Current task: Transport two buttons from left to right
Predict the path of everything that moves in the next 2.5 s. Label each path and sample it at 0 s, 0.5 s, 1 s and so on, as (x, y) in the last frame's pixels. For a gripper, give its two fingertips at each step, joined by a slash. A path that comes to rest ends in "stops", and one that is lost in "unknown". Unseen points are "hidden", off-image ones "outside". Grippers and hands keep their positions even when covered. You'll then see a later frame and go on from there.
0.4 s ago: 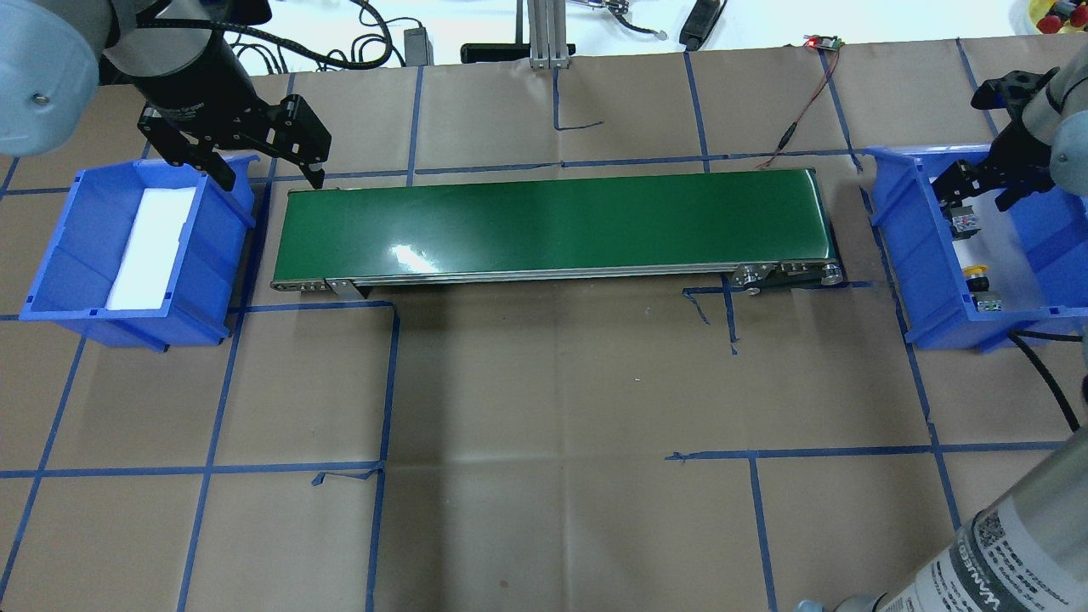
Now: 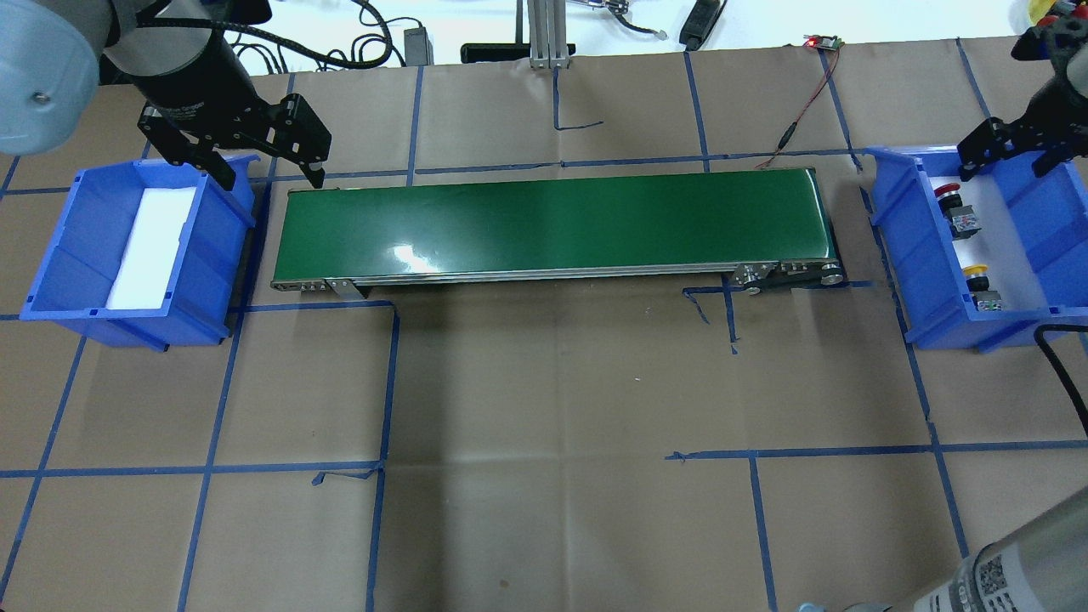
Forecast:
robot's right gripper: (963, 175)/(1031, 172) (899, 130)/(975, 127) (780, 138)/(865, 144) (737, 163)/(824, 169) stops

